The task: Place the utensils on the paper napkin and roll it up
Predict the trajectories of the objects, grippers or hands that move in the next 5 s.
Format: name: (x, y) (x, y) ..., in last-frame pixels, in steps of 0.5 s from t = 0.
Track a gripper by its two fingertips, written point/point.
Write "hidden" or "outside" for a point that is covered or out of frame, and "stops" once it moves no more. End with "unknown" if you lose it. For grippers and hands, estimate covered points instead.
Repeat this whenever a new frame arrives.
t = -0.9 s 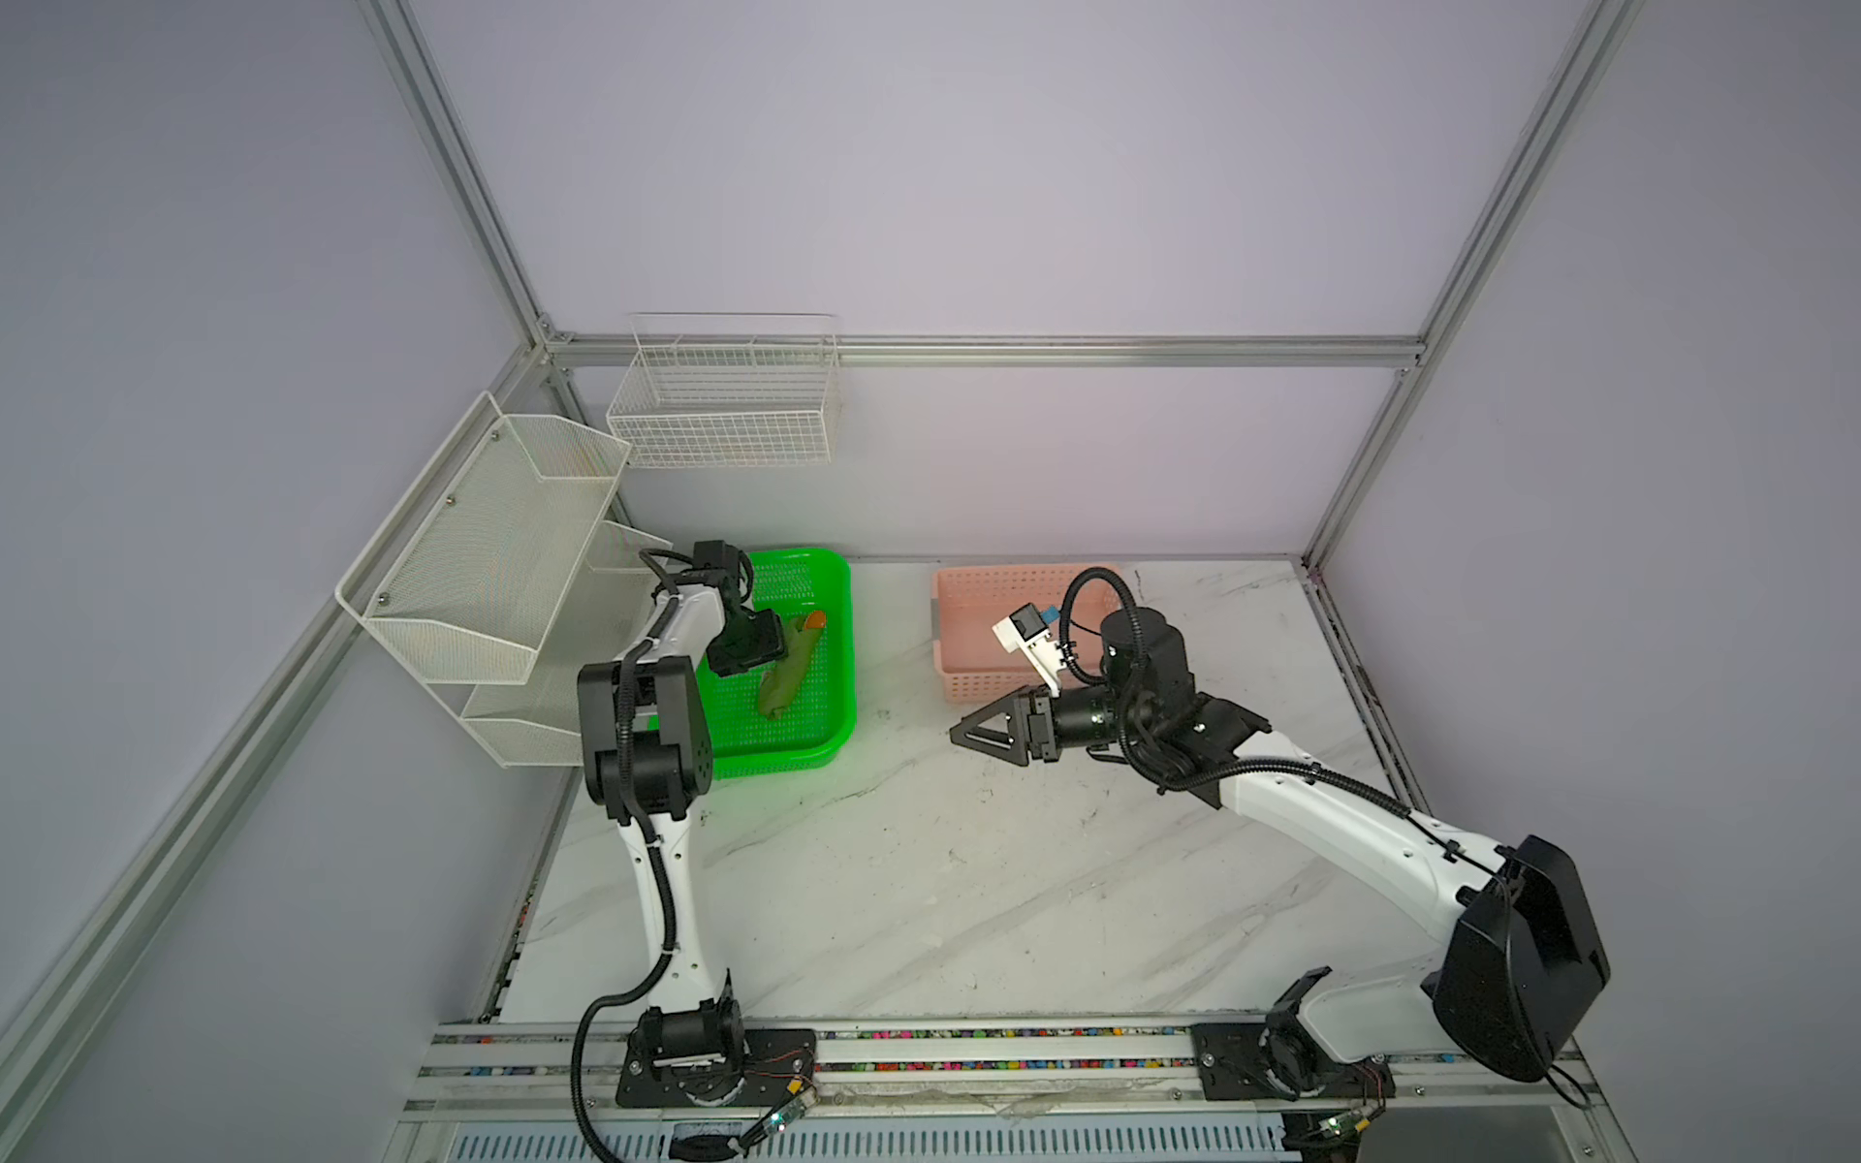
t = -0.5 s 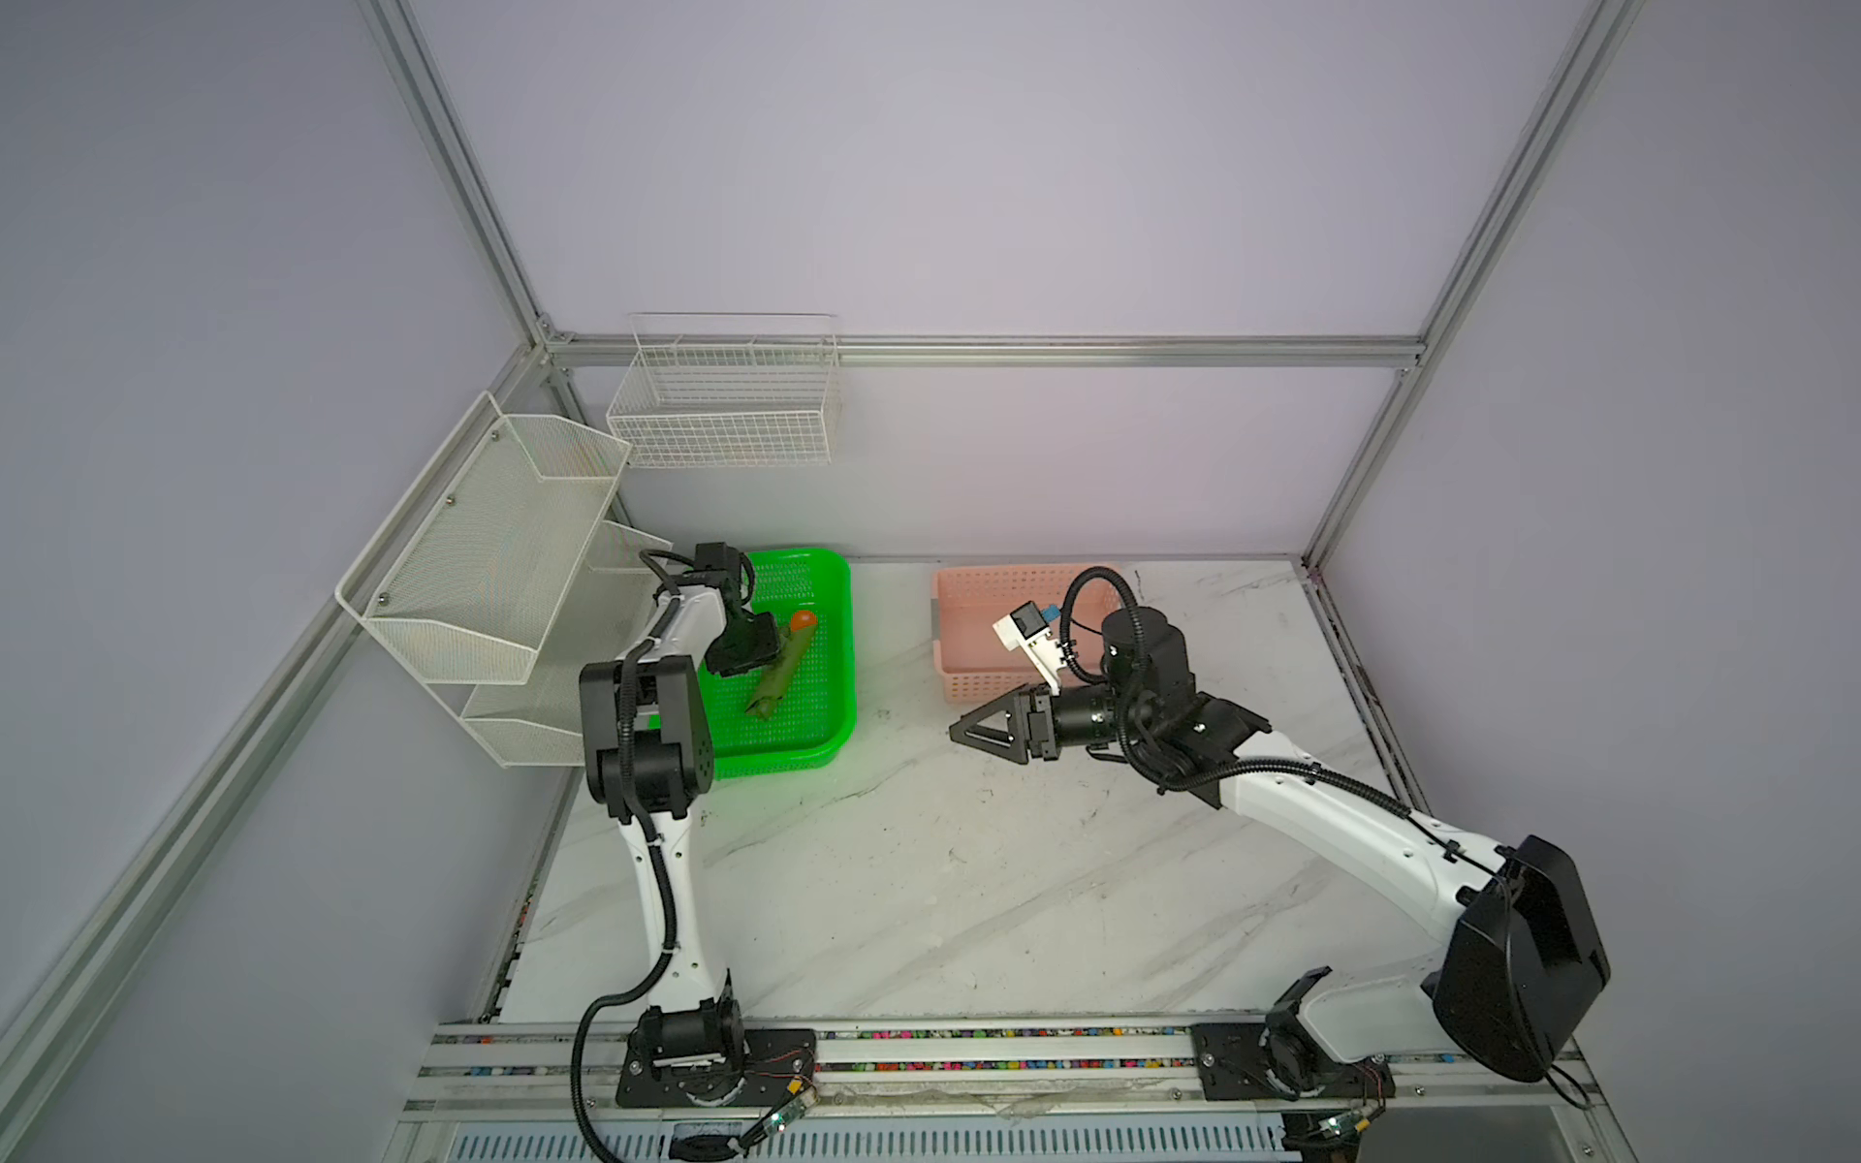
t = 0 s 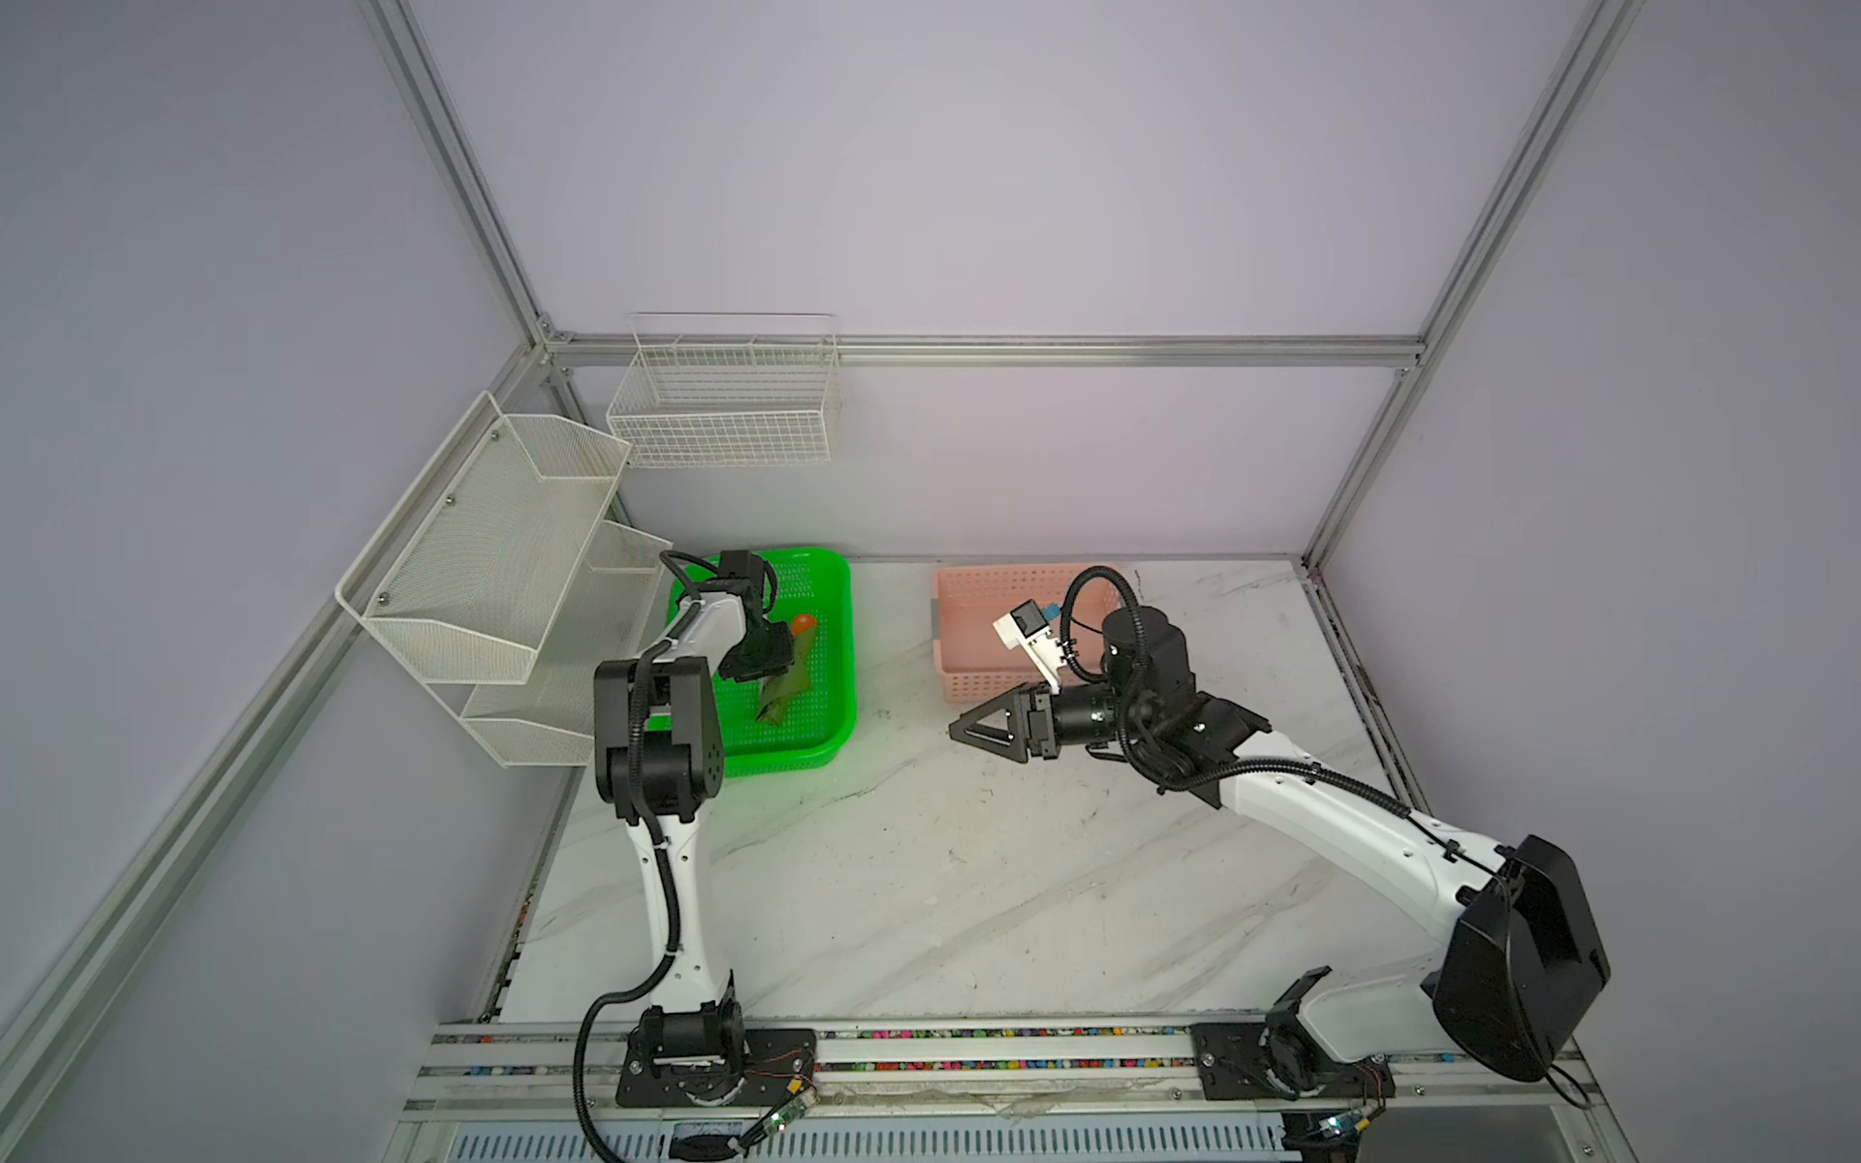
robot's left gripper: (760, 673)/(780, 669) (761, 658)/(785, 652) (790, 671)/(808, 666) (804, 685)/(820, 680) (812, 683)/(832, 677) (798, 650)/(820, 642) (717, 645)/(757, 630) (679, 746)/(733, 730) (678, 737)/(735, 716) (699, 721)/(774, 707) (696, 699)/(769, 686)
robot's right gripper: (953, 730)/(963, 722) (952, 727)/(962, 719) (952, 727)/(962, 719) (952, 727)/(962, 719) (952, 727)/(962, 719) (950, 708)/(960, 700) (996, 643)/(1025, 640) (1210, 700)/(1281, 724) (1251, 706)/(1312, 736) (1194, 714)/(1264, 729) (1210, 657)/(1279, 675)

